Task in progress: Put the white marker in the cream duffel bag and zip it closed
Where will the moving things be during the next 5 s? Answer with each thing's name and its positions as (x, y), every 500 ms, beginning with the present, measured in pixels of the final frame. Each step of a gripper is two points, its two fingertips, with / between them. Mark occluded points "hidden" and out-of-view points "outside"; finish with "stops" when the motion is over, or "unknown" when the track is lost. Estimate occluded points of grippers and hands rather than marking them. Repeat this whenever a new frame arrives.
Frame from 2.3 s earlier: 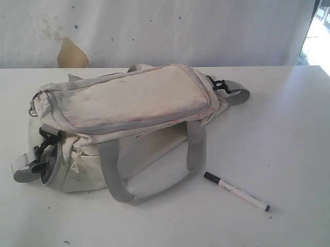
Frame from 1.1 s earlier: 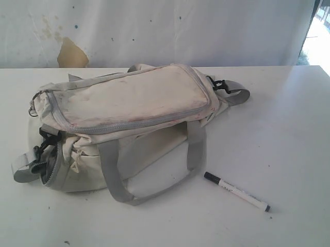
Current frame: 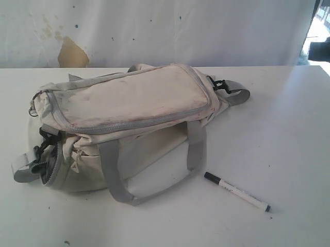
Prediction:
cream duffel bag: (123, 126) (123, 126) (123, 126) (123, 126) (123, 126) (123, 126) (123, 126) (122, 127) (114, 128) (108, 130) (114, 131)
robot's left gripper: outside outside outside/(19, 73) (21, 72)/(50, 67) (37, 86)/(68, 80) (44, 85)/(72, 87) (50, 90)/(75, 96) (65, 93)/(65, 93) (49, 90)/(49, 90) (52, 94)/(52, 94) (44, 91)/(44, 91)
robot's right gripper: (324, 47)/outside (235, 77)/(252, 76) (205, 81)/(225, 79) (191, 90)/(209, 88) (163, 99)/(180, 92) (149, 127)/(163, 116) (127, 134)/(144, 114) (98, 142)/(114, 113) (103, 130)/(104, 128) (131, 127)/(133, 125) (150, 128)/(152, 127)

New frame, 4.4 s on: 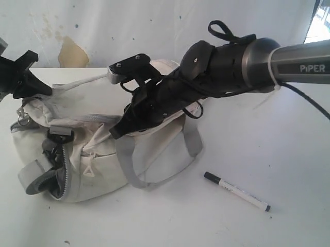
cream duffel bag: (107, 130) (113, 131) (119, 131) (119, 131) (119, 131) (120, 130) (124, 130) (126, 129) stops
white marker with black cap: (237, 191) (237, 191) (237, 191) (237, 191) (237, 191) (237, 191) (241, 193) (243, 193) stops
robot's left gripper: (51, 93)/(51, 93) (43, 87)/(43, 87) (39, 100)/(52, 87) (45, 104)/(66, 94) (50, 119)/(72, 114) (67, 109)/(67, 109) (77, 96)/(77, 96) stops
robot's right gripper: (124, 128)/(126, 126) (152, 130)/(154, 129) (131, 115)/(154, 107) (108, 120)/(134, 114) (80, 126)/(108, 117) (63, 134)/(93, 126) (47, 115)/(79, 115) (39, 124)/(66, 126) (33, 128)/(58, 128) (41, 125)/(66, 124) (47, 117)/(69, 117)

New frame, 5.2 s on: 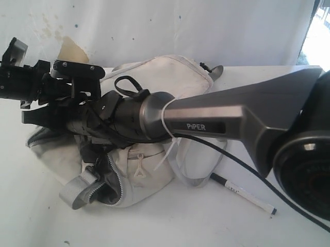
cream duffel bag: (126, 129) (126, 129) (126, 129) (126, 129) (126, 129) (126, 129) (126, 129) (126, 129) (126, 129) (127, 128) (119, 129)
robot's left gripper: (79, 95)/(79, 94) (79, 96)/(79, 95) (75, 102)/(76, 101) (75, 102)/(75, 101) (76, 101)/(76, 101) (77, 100)/(77, 100) (77, 100)/(77, 100) (74, 105)/(74, 105) (73, 107)/(73, 107) (77, 98)/(77, 98) (58, 94)/(58, 93)
robot's right gripper: (51, 115)/(68, 115) (58, 118)/(70, 118) (45, 130)/(55, 129) (61, 135)/(62, 135) (44, 129)/(68, 130) (32, 131)/(58, 131) (55, 123)/(74, 124) (60, 131)/(62, 131) (63, 141)/(64, 141) (86, 134)/(88, 134) (103, 124)/(103, 124)

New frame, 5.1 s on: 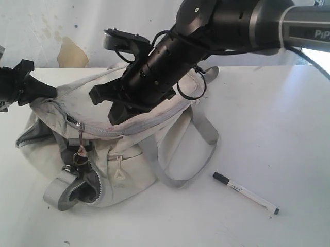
robot's left gripper: (57, 93)/(58, 93) (57, 94)/(58, 94) (57, 96)/(57, 96) (57, 96)/(57, 96) (56, 97)/(57, 97) (56, 98)/(56, 98) (56, 98)/(56, 98) (56, 98)/(56, 98) (56, 98)/(56, 98) (52, 98)/(52, 98) (51, 98)/(51, 97)
robot's right gripper: (109, 121)/(109, 121) (82, 146)/(93, 144) (51, 146)/(80, 144) (54, 148)/(82, 147) (66, 151)/(88, 152) (69, 158)/(91, 154) (70, 153)/(88, 150) (66, 162)/(83, 159) (82, 162)/(84, 162) (95, 151)/(96, 150) (137, 140)/(138, 139)

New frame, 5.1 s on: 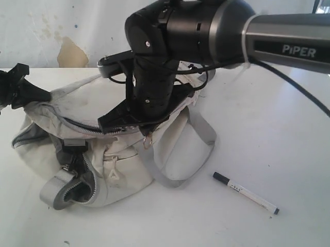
robot's left gripper: (51, 98)/(51, 97) (49, 98)/(53, 94) (37, 95)/(49, 97) (72, 111)/(76, 127) (98, 113)/(103, 136) (99, 118)/(104, 136) (106, 131)/(106, 132) (104, 131)/(105, 132) (103, 132)/(104, 133) (103, 132)/(103, 133) (101, 130)/(102, 131)
robot's right gripper: (143, 134)/(144, 133) (158, 119)/(159, 119) (153, 116)/(154, 115) (154, 117)/(156, 117) (155, 118)/(156, 117) (155, 118)/(156, 117) (186, 110)/(187, 110) (206, 95)/(207, 95) (209, 94)/(214, 93) (217, 106)/(227, 105) (235, 138)/(242, 136)

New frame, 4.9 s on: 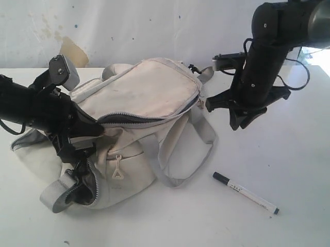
cream duffel bag: (115, 131) (115, 131) (115, 131) (115, 131) (115, 131) (115, 131) (115, 130) (114, 121) stops
robot's left gripper: (102, 131)/(103, 132) (101, 131)/(102, 132) (99, 123)/(105, 142) (108, 116)/(116, 133) (108, 109)/(119, 124) (111, 114)/(117, 120) (115, 87)/(116, 87) (95, 41)/(95, 41) stops
robot's right gripper: (231, 129)/(239, 128) (244, 140)/(252, 138) (244, 134)/(252, 133) (244, 134)/(251, 132) (243, 133)/(251, 131) (243, 132)/(251, 131) (244, 133)/(251, 131) (234, 173)/(250, 167) (226, 188)/(241, 181) (231, 192)/(245, 182) (234, 194)/(243, 187)

